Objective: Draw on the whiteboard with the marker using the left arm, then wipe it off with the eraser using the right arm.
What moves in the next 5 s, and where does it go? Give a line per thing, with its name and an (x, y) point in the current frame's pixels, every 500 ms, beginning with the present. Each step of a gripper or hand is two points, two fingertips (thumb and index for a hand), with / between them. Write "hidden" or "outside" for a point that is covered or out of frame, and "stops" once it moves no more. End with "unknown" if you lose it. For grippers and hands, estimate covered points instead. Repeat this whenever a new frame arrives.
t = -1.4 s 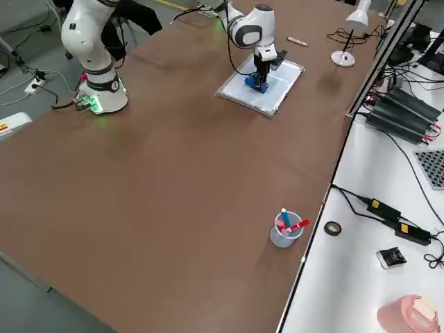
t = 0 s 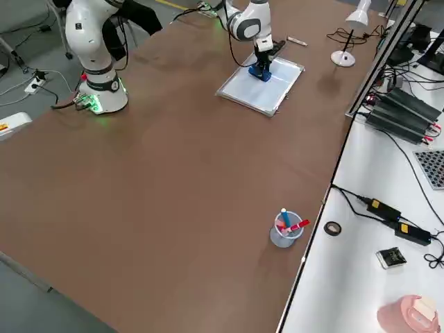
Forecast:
blue eraser: (260, 73) (262, 72) (264, 71) (266, 62) (264, 65) (254, 87) (240, 105) (224, 121) (221, 132) (217, 142) (216, 144)
human hand on the left: outside outside outside outside (124, 27)/(123, 33) (138, 27)/(138, 33) (145, 29)/(145, 34) (151, 31)/(151, 36) outside outside outside
human hand on the right: outside outside (127, 11)/(132, 13) (124, 12)/(132, 15) (127, 12)/(138, 17) (140, 14)/(150, 17) (145, 16)/(155, 19) (149, 18)/(159, 20) outside outside outside
robot's right gripper: (263, 79)/(268, 73) (264, 75)/(269, 69) (266, 77)/(272, 72) (270, 69)/(276, 63) (269, 68)/(273, 62) (260, 95)/(263, 87) (247, 111)/(249, 103) (229, 130)/(234, 121) (224, 142)/(229, 133) (222, 150)/(227, 141) (220, 153)/(226, 144)

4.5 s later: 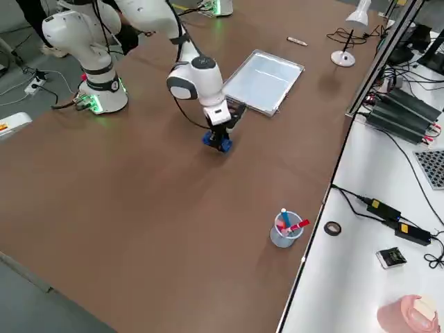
blue eraser: (217, 142) (216, 144) (216, 146) (215, 148) (215, 151) stops
robot's right gripper: (222, 150)/(227, 141) (220, 153)/(226, 144) (221, 153)/(226, 144) (219, 155)/(225, 146) (218, 156)/(226, 144) (216, 156)/(226, 141) (218, 142)/(229, 129) (228, 118)/(238, 106) (236, 91)/(247, 78) (226, 84)/(241, 69) (224, 69)/(244, 56)

